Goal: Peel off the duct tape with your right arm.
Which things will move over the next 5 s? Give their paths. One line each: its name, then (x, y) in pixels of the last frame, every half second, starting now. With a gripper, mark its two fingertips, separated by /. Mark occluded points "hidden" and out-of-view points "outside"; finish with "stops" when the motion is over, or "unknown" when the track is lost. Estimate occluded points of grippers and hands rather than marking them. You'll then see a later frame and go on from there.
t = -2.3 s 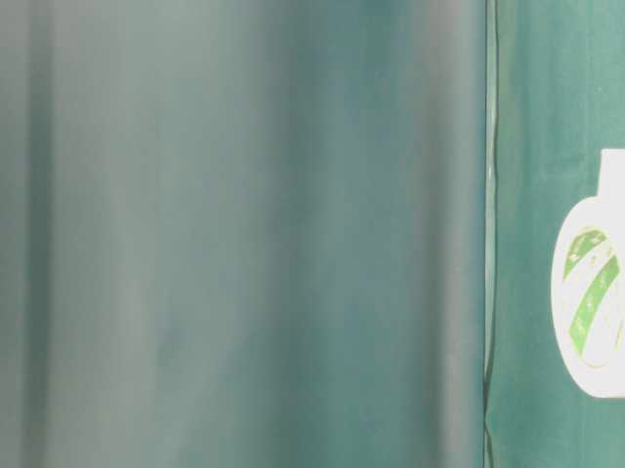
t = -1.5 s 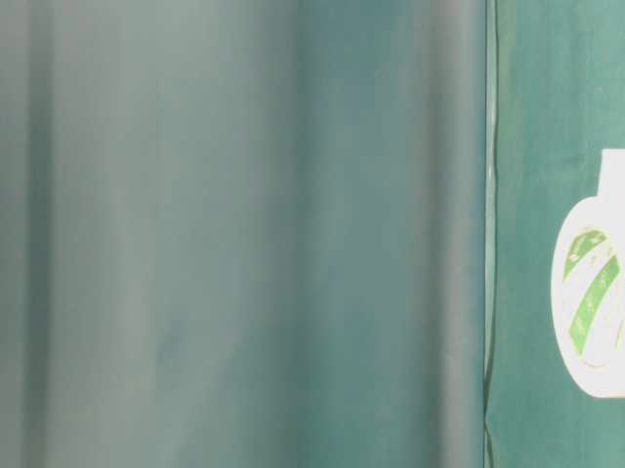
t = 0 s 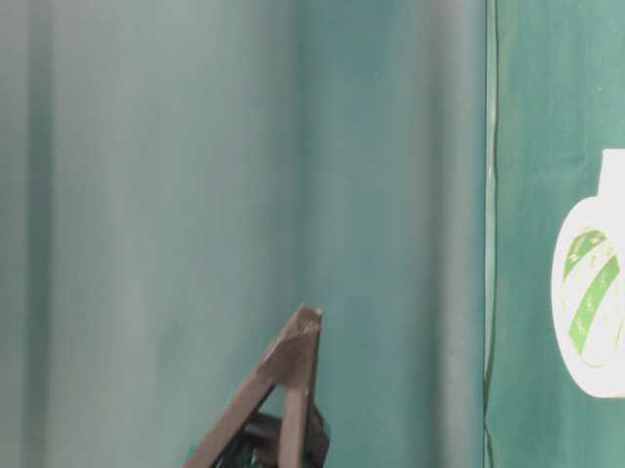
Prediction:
white duct tape roll: (611, 295) (611, 295) (611, 295) (611, 295) (611, 295) (611, 295) (611, 295) (610, 303) (527, 287) (442, 275) (398, 274)
left gripper: (315, 312)/(307, 307) (404, 318)/(381, 309) (493, 325)/(455, 310) (582, 331)/(529, 312) (597, 330)/(563, 310) (613, 328)/(598, 309) (623, 324)/(623, 307) (623, 309)/(623, 303) (560, 292)/(547, 287) (484, 281)/(465, 276) (435, 280)/(418, 275)

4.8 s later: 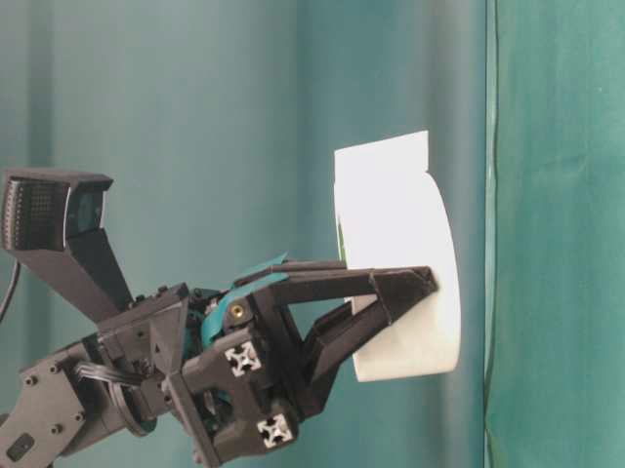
white duct tape roll: (398, 274) (397, 274) (395, 270) (394, 267) (395, 267) (398, 269) (410, 272) (423, 275) (434, 276) (438, 268) (380, 221)
left gripper: (436, 281)/(418, 275) (435, 279)/(417, 274) (432, 274)/(415, 270) (431, 271)/(413, 267) (433, 272)/(415, 268) (436, 274)/(418, 269) (453, 279)/(433, 273) (470, 285)/(448, 278) (487, 293)/(462, 283) (505, 310)/(472, 290) (465, 304)/(427, 277)
right gripper: outside outside outside (384, 143)/(358, 156) (389, 161)/(364, 163) (376, 166)/(371, 163) (380, 163)/(375, 160) (384, 160)/(380, 157) (386, 158)/(381, 155) (379, 160)/(374, 157) (379, 156)/(375, 153)

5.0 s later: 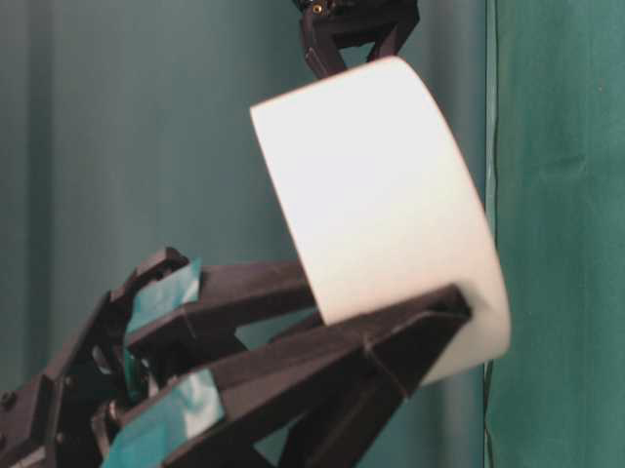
white duct tape roll: (383, 222) (265, 187) (147, 151) (91, 223) (47, 269) (22, 284) (12, 326) (14, 342) (31, 350) (40, 351) (41, 351)
left gripper: (468, 305)/(430, 278) (350, 254)/(310, 232) (233, 203)/(191, 185) (123, 240)/(97, 229) (41, 260)/(27, 255) (7, 265)/(0, 264) (1, 309)/(0, 306) (0, 327)/(0, 324) (4, 335)/(0, 333) (9, 335)/(0, 334) (11, 334)/(0, 333)
right gripper: (379, 156)/(374, 153) (403, 159)/(398, 157) (428, 163)/(423, 161) (439, 171)/(434, 169) (449, 175)/(444, 173) (462, 168)/(457, 167) (498, 148)/(493, 146) (460, 149)/(455, 147) (421, 145)/(415, 145) (435, 158)/(409, 166) (458, 183)/(413, 198)

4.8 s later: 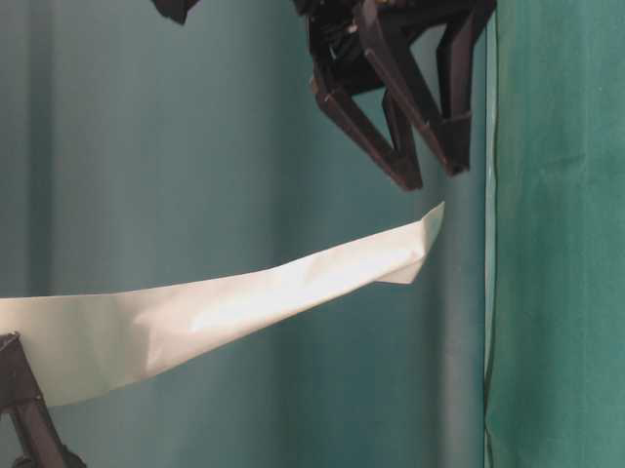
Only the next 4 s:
white duct tape roll: (41, 351) (41, 351) (41, 351) (42, 350) (46, 346) (53, 340) (63, 336) (73, 335) (78, 336)
left gripper: (11, 334)/(0, 333) (11, 334)/(0, 333) (11, 334)/(0, 333) (11, 333)/(3, 333) (23, 328)/(16, 330) (39, 321)/(35, 325) (65, 316)/(61, 321) (87, 316)/(81, 322) (94, 318)/(87, 323)
right gripper: (458, 173)/(413, 189) (457, 198)/(412, 213) (447, 244)/(406, 240) (442, 252)/(431, 249) (474, 263)/(462, 258) (497, 273)/(485, 267) (516, 278)/(502, 272) (539, 279)/(522, 272) (545, 280)/(528, 273)

